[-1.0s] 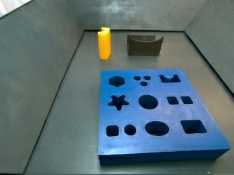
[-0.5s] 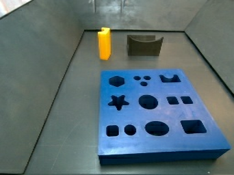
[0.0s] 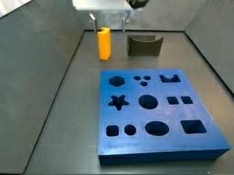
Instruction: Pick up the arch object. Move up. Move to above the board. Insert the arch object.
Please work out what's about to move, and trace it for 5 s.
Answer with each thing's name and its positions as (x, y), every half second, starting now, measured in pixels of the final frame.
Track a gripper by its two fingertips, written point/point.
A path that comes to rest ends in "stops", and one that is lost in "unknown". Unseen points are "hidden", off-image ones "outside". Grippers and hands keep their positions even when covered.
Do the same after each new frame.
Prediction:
yellow arch peg: (105, 43) (105, 43) (105, 44) (106, 44) (106, 39) (105, 28) (103, 16) (101, 4) hidden hidden hidden
gripper: (123, 33)/(99, 33) (120, 43)/(98, 42) (114, 42)/(104, 42) (114, 43)/(103, 43) (115, 37)/(104, 37) (114, 25)/(103, 25) (112, 8)/(100, 8) outside outside outside outside

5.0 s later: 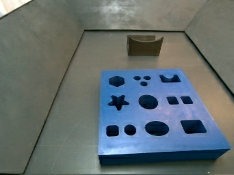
yellow arch peg: hidden hidden hidden (126, 4) (136, 16) (143, 31) (149, 51) (156, 60) (164, 62) (169, 61) (174, 61)
gripper: outside outside outside outside (152, 6)/(135, 4) (156, 35)/(142, 31) (160, 59)/(149, 53) (163, 64)/(156, 57) (170, 66)/(163, 58) (175, 65)/(169, 57) (179, 67)/(174, 58)

